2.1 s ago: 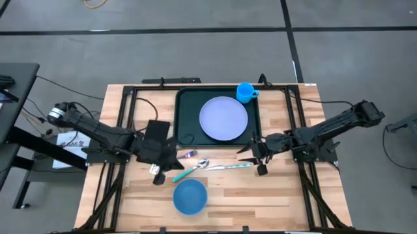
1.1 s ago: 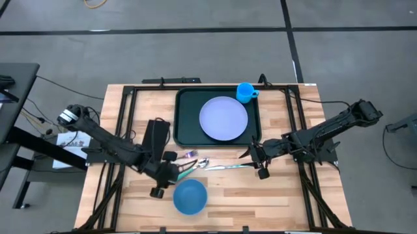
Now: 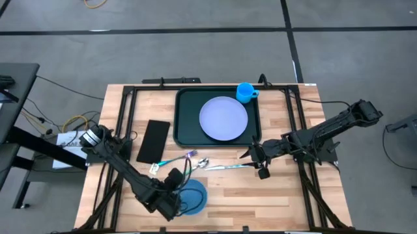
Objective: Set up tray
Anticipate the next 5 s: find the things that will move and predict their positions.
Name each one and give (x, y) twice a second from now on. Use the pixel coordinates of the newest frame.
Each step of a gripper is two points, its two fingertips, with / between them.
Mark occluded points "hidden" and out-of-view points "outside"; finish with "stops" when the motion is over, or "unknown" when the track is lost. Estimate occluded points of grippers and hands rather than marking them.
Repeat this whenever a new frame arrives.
blue bowl: (190, 197) (190, 197) (195, 194) (195, 194) (195, 190) (196, 179) (204, 133) (217, 104) (224, 108) (225, 114) (226, 115)
robot's left gripper: (172, 187)/(168, 192) (178, 191)/(172, 193) (178, 195)/(172, 197) (181, 193)/(175, 196) (183, 195)/(179, 197) (184, 191)/(184, 191) (194, 148)/(194, 148) (216, 117)/(216, 117) (219, 121)/(219, 121) (218, 125)/(218, 125) (217, 125)/(217, 126)
robot's right gripper: (241, 165)/(240, 159) (241, 165)/(240, 159) (242, 165)/(240, 159) (242, 165)/(240, 159) (242, 165)/(240, 159) (242, 165)/(241, 159) (242, 165)/(240, 159) (245, 164)/(243, 159) (250, 168)/(248, 162) stops

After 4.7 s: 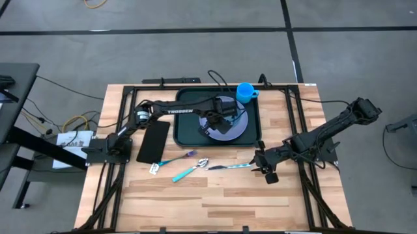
robot's left gripper: (217, 125)/(217, 125) (218, 124)/(216, 126) (210, 115)/(206, 120) (201, 105)/(199, 112) (165, 103)/(167, 108) (137, 141)/(138, 145) (143, 151)/(144, 155) (146, 153)/(147, 157) (147, 155)/(147, 159) (151, 158)/(151, 162) (148, 160)/(149, 164)

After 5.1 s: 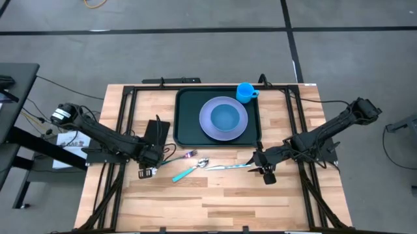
black napkin with tag: (154, 142) (154, 142) (154, 142) (154, 142) (154, 140) (155, 139) (155, 137) (153, 137) (152, 136) (157, 135) (160, 133)
fork with teal handle: (178, 158) (178, 158) (178, 158) (178, 158) (180, 157) (183, 155) (185, 154) stops
robot's left gripper: (148, 160)/(148, 164) (148, 160)/(148, 164) (149, 156)/(149, 164) (144, 158)/(146, 167) (147, 158)/(147, 166) (149, 159)/(149, 160) (152, 155)/(152, 155) (151, 153)/(151, 153) (150, 151)/(150, 151) (155, 144)/(155, 144) (153, 139)/(153, 139)

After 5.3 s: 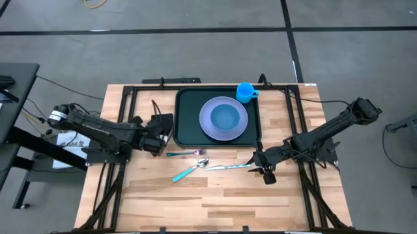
black napkin with tag: (159, 131) (164, 117) (175, 102) (184, 89) (186, 81) (189, 99) (190, 109) (190, 113) (189, 116) (188, 118) (188, 119)
robot's left gripper: (152, 134)/(152, 134) (158, 112)/(158, 112) (168, 94)/(168, 94) (181, 79)/(181, 79) (186, 78)/(186, 78) (185, 103)/(185, 103) (186, 116)/(186, 116) (187, 122)/(187, 122) (187, 123)/(187, 123) (182, 128)/(183, 130) (179, 130)/(181, 136)

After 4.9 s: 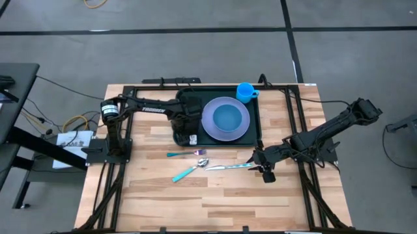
robot's left gripper: (178, 130)/(180, 136) (186, 131)/(188, 137) (186, 128)/(188, 134) (183, 121)/(185, 127) (186, 128)/(186, 128) (186, 132)/(186, 132) (191, 132)/(191, 132) (189, 133)/(189, 133) (189, 133)/(189, 133) (189, 131)/(190, 133) (193, 128)/(193, 131)

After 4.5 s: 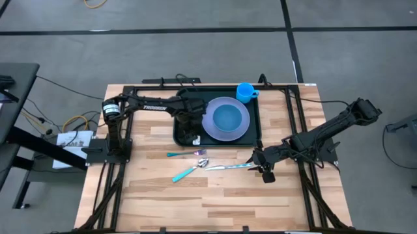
robot's left gripper: (189, 131)/(190, 133) (193, 128)/(193, 131) (183, 133)/(183, 136) (179, 152)/(179, 154) (177, 156)/(178, 159) (177, 156)/(177, 160) (174, 154)/(176, 160) (179, 151)/(180, 157) (185, 150)/(186, 157) (189, 148)/(190, 155) (188, 149)/(189, 155)
robot's right gripper: (248, 170)/(246, 164) (248, 171)/(246, 165) (248, 173)/(247, 168) (249, 174)/(248, 169) (251, 178)/(250, 172) stops

